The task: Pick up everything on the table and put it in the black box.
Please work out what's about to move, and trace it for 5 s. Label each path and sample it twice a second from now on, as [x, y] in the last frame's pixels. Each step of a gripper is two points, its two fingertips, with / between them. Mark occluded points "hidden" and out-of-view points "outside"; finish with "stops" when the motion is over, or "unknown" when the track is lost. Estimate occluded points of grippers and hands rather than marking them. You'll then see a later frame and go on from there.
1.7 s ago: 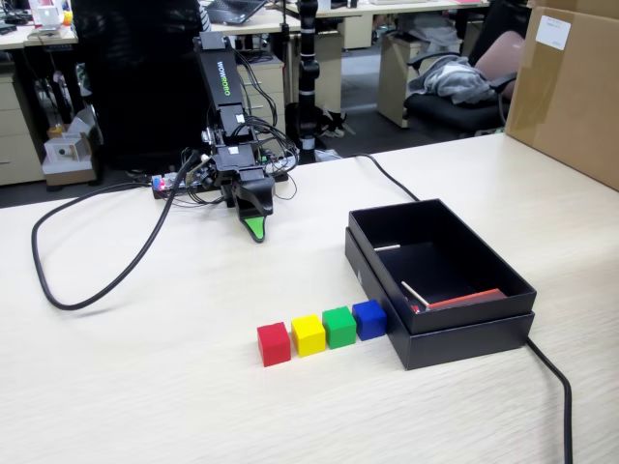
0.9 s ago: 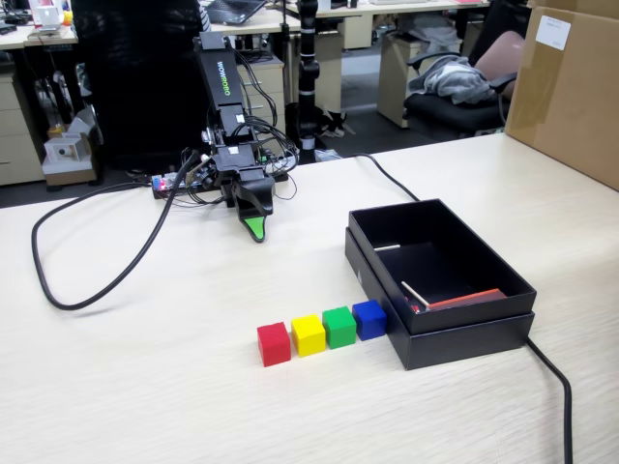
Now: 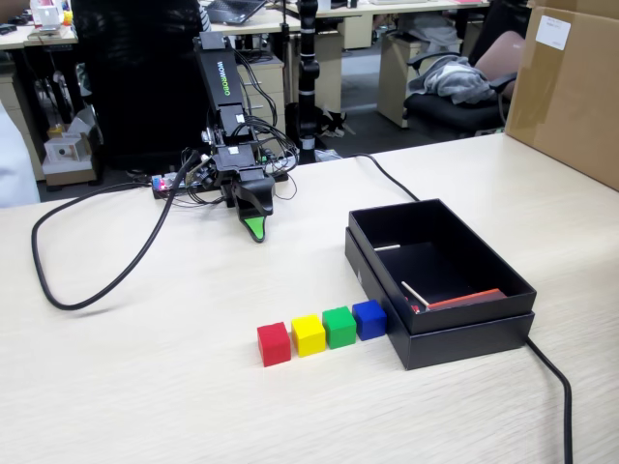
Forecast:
red cube: [274, 344] [274, 344] [274, 344] [274, 344] [275, 297] [330, 243] [413, 226] [418, 257] stops
yellow cube: [309, 335] [309, 335] [309, 335] [309, 335] [309, 335] [309, 335] [309, 335] [309, 335] [309, 335] [309, 335] [303, 308]
black robot gripper: [260, 241]/[267, 215] [253, 254]/[260, 248] [250, 275]/[259, 286] [265, 324]/[280, 343] [270, 291]/[280, 309] [325, 245]/[341, 257] [404, 224]/[433, 230] [373, 207]/[404, 201] [310, 257]/[335, 266] [293, 312]/[316, 337] [295, 304]/[313, 325]

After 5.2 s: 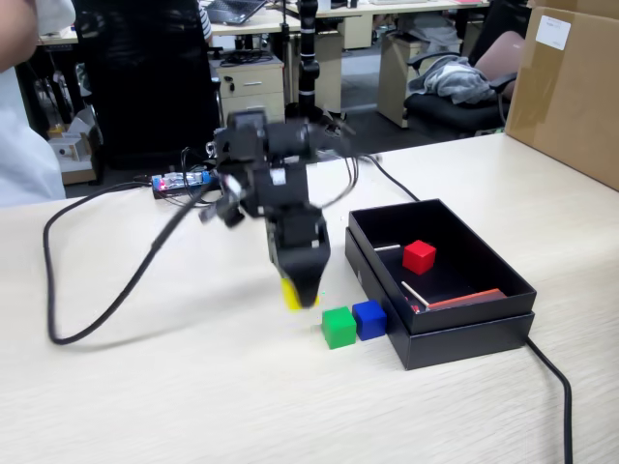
yellow cube: [300, 289] [353, 271] [406, 252] [406, 265] [405, 271] stops
green cube: [339, 328] [339, 328] [339, 328] [339, 328] [339, 328] [339, 328] [330, 311] [371, 210] [416, 224] [427, 238] [427, 239]
black robot gripper: [293, 290]/[307, 306] [345, 269]/[365, 285] [398, 247]/[423, 263] [391, 225]/[430, 225] [346, 253]/[377, 262] [318, 303]/[341, 325] [315, 313]/[329, 333] [355, 224]/[373, 230] [403, 227]/[426, 235] [410, 226]/[452, 227] [355, 244]/[383, 246]

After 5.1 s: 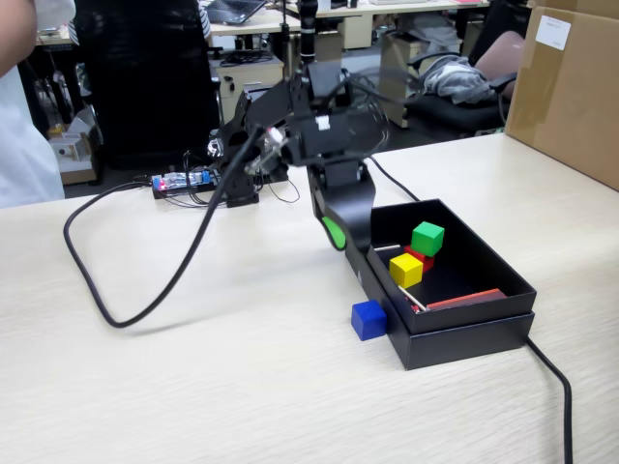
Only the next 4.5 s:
blue cube: [368, 320] [368, 320] [361, 304] [378, 287] [395, 269] [409, 254] stops
black robot gripper: [341, 249]/[365, 252] [348, 307]/[373, 331] [349, 308]/[365, 325] [366, 285]/[388, 301] [384, 262]/[412, 276] [376, 228]/[405, 235] [286, 176]/[300, 158] [261, 226]/[270, 212] [250, 244]/[253, 213] [250, 244]/[253, 213]

